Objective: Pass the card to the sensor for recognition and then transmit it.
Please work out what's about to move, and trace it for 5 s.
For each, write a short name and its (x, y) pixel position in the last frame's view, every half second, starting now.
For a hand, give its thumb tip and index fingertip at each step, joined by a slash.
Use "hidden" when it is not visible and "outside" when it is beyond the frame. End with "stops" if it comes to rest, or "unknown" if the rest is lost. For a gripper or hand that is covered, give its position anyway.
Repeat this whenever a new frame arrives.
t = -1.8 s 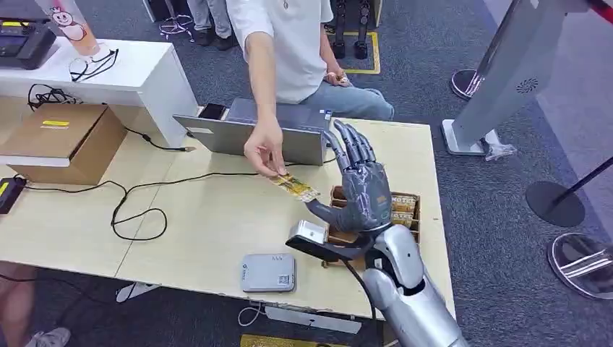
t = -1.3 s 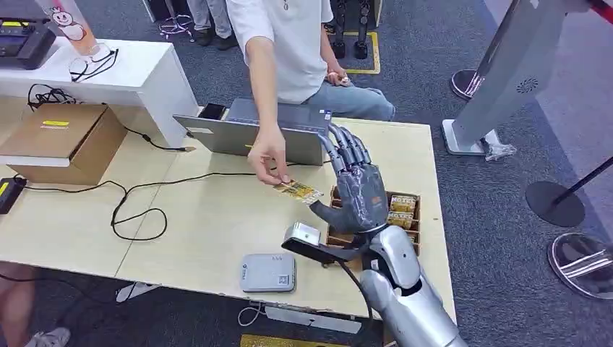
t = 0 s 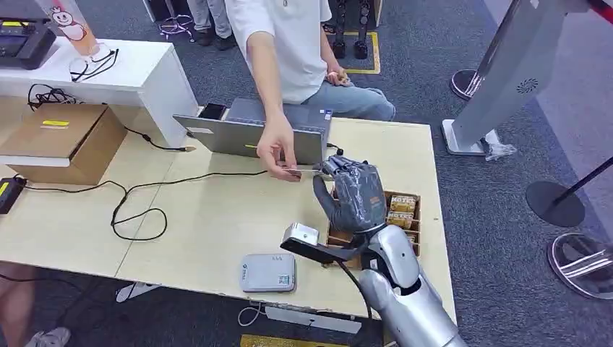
yellow hotel key card: (305, 172) (305, 178) (284, 197) (261, 226) (256, 241) (254, 249) (251, 257) (239, 263) (239, 254) (242, 253) (243, 258)
robot hand: (317, 179)/(320, 168) (314, 182)/(317, 169) (298, 199)/(299, 184) (278, 223)/(279, 208) (272, 238)/(271, 223) (270, 246)/(268, 230) (268, 253)/(265, 238) (256, 257)/(252, 241) (253, 248)/(251, 232) (254, 248)/(250, 233) (251, 254)/(248, 239)
human hand on the left: (293, 167)/(296, 177) (304, 111)/(294, 120) (376, 32)/(384, 31) (350, 66)/(356, 75) (354, 53)/(358, 61) (353, 50)/(358, 58) (353, 47)/(358, 55) (350, 56)/(355, 64) (331, 62)/(339, 72) (313, 68)/(318, 81) (312, 61)/(319, 76)
human hand on the right: (329, 74)/(338, 82) (330, 74)/(339, 83) (330, 76)/(339, 84) (337, 67)/(346, 77) (344, 53)/(352, 64) (344, 55)/(352, 65) (345, 57)/(352, 67) (341, 61)/(348, 71) (325, 69)/(328, 84) (312, 75)/(310, 90) (312, 75)/(312, 90)

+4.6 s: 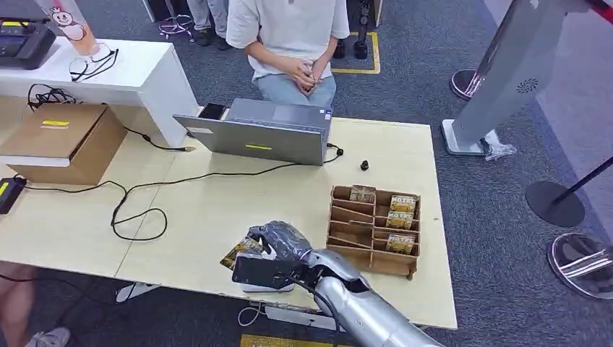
yellow hotel key card: (242, 254) (243, 259) (245, 260) (250, 258) (255, 255) (258, 255) (260, 257) (260, 259) (262, 260) (263, 260) (266, 265)
robot hand: (254, 249)/(250, 234) (250, 255)/(247, 240) (250, 257)/(247, 242) (256, 253)/(251, 238) (261, 250)/(255, 235) (264, 250)/(257, 236) (266, 252)/(257, 239) (266, 254)/(255, 240) (266, 254)/(255, 240) (267, 255)/(255, 240) (269, 259)/(259, 244)
human hand on the left: (309, 69)/(314, 82) (313, 59)/(321, 74) (315, 54)/(324, 70) (314, 57)/(322, 73) (313, 60)/(319, 76) (315, 64)/(322, 78) (317, 67)/(323, 80) (316, 63)/(323, 78) (314, 54)/(323, 68) (316, 68)/(323, 81) (316, 67)/(323, 81)

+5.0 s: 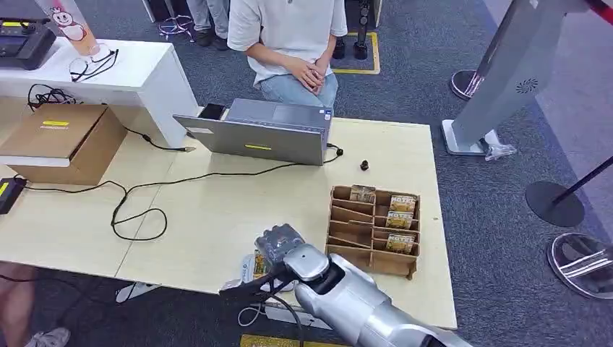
yellow hotel key card: (266, 265) (265, 267) (263, 268) (262, 268) (260, 267) (256, 265) (253, 259) (248, 249) (242, 236) (240, 224) (239, 213)
robot hand: (269, 259)/(259, 244) (267, 262)/(256, 249) (265, 263)/(254, 250) (263, 263)/(253, 251) (262, 262)/(251, 249) (258, 259)/(247, 246) (254, 254)/(243, 241) (248, 244)/(238, 231) (244, 233)/(235, 217) (245, 222)/(239, 205) (248, 211)/(246, 192)

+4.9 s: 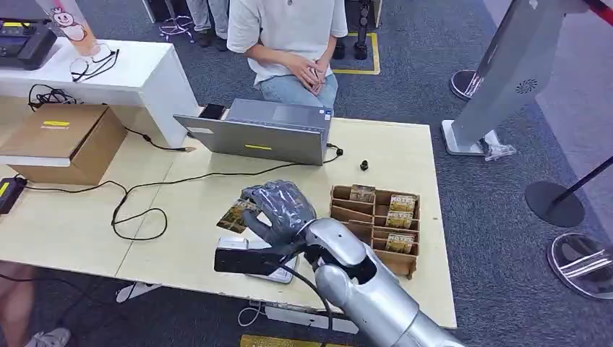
yellow hotel key card: (238, 216) (244, 205) (251, 197) (258, 192) (273, 177) (291, 158) (291, 151) (282, 141) (265, 101) (248, 108) (252, 103)
robot hand: (246, 214)/(243, 195) (256, 201)/(258, 184) (265, 194)/(268, 177) (273, 188)/(275, 173) (286, 176)/(291, 163) (301, 161)/(308, 149) (301, 160)/(311, 140) (290, 168)/(311, 131) (282, 170)/(310, 122) (282, 166)/(311, 110) (290, 172)/(319, 106)
human hand on the left: (314, 64)/(320, 81) (316, 68)/(322, 82) (289, 56)/(291, 74) (258, 93)/(251, 112) (259, 155)/(247, 170) (279, 165)/(270, 181) (284, 150)/(278, 168) (273, 141)/(268, 160) (254, 100)/(251, 124) (244, 111)/(241, 131) (248, 104)/(246, 123)
human hand on the right: (311, 76)/(314, 92) (313, 76)/(315, 92) (311, 80)/(317, 94) (313, 83)/(323, 96) (317, 83)/(327, 95) (316, 83)/(327, 95) (315, 82)/(326, 94) (315, 82)/(326, 93) (310, 82)/(320, 95) (299, 86)/(306, 98) (290, 91)/(291, 101)

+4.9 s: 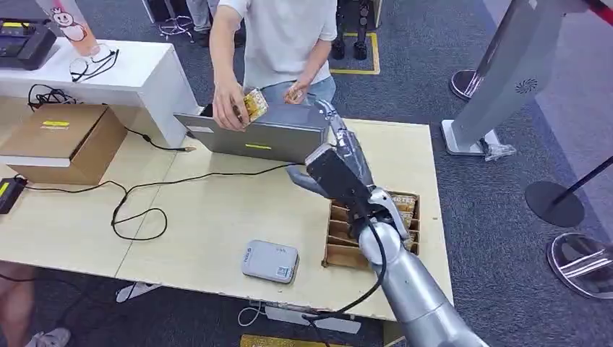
yellow hotel key card: (249, 107) (264, 86) (279, 64) (293, 50) (302, 64) (311, 79) (316, 84) (314, 82) (311, 73) (312, 76) (311, 69)
robot hand: (288, 169)/(320, 103) (295, 187)/(316, 121) (303, 204)/(312, 139) (310, 219)/(311, 155) (319, 221)/(319, 163) (328, 223)/(326, 170) (339, 228)/(336, 181) (350, 230)/(350, 190) (358, 236)/(359, 201) (361, 239)/(362, 207) (359, 239)/(358, 209)
human hand on the left: (244, 108)/(242, 127) (261, 88)/(262, 104) (278, 69)/(281, 81) (294, 54)/(298, 64) (301, 62)/(301, 72) (309, 71)/(304, 79) (313, 74)/(308, 84) (312, 71)/(307, 83) (307, 63)/(303, 74) (310, 66)/(306, 77) (309, 58)/(306, 68)
human hand on the right: (290, 91)/(291, 102) (290, 91)/(292, 101) (290, 91)/(292, 100) (292, 90)/(294, 99) (299, 88)/(304, 98) (306, 85)/(314, 97) (309, 84)/(319, 97) stops

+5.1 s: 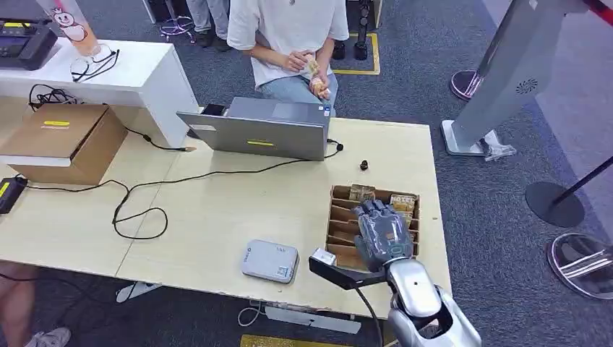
yellow hotel key card: (310, 65) (313, 74) (313, 66) (313, 76) (314, 80) stops
thin hotel key card: (354, 224) (354, 224) (354, 224) (354, 224) (354, 224) (354, 225) (353, 225) (352, 226) (353, 222) (353, 215) (354, 208)
robot hand: (358, 239)/(357, 209) (355, 238)/(354, 208) (354, 237)/(352, 205) (354, 236)/(352, 206) (357, 235)/(355, 206) (360, 234)/(359, 209) (364, 233)/(364, 212) (366, 232)/(366, 215) (366, 228)/(366, 212) (366, 221)/(366, 205) (367, 215)/(367, 198)
human hand on the left: (308, 54)/(306, 64) (311, 63)/(306, 74) (308, 57)/(306, 67) (312, 64)/(308, 74) stops

